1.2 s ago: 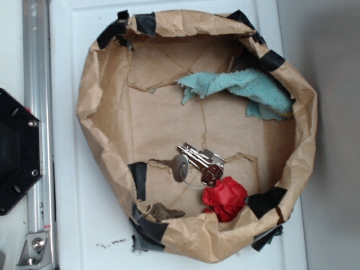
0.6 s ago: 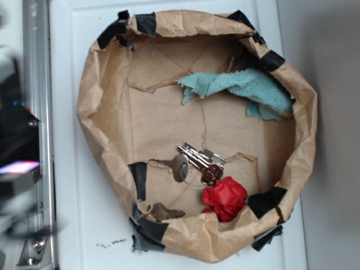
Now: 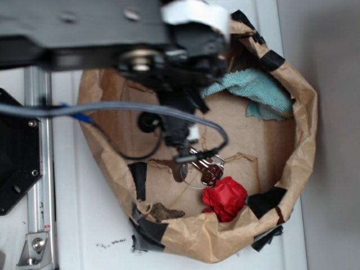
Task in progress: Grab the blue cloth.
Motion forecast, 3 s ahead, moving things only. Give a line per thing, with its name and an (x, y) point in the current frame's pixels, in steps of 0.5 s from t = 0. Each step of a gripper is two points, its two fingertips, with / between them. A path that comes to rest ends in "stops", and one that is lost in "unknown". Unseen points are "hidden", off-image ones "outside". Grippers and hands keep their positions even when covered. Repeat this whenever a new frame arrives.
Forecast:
blue cloth: (243, 92) (243, 92) (243, 92) (243, 92) (245, 92) (242, 102) (232, 138)
black robot gripper: (178, 143)/(181, 82) (214, 140)/(219, 78) (229, 125)/(233, 75) (245, 111)/(247, 71) (250, 93)/(251, 80) (234, 102)/(237, 90) (222, 138)/(225, 127)

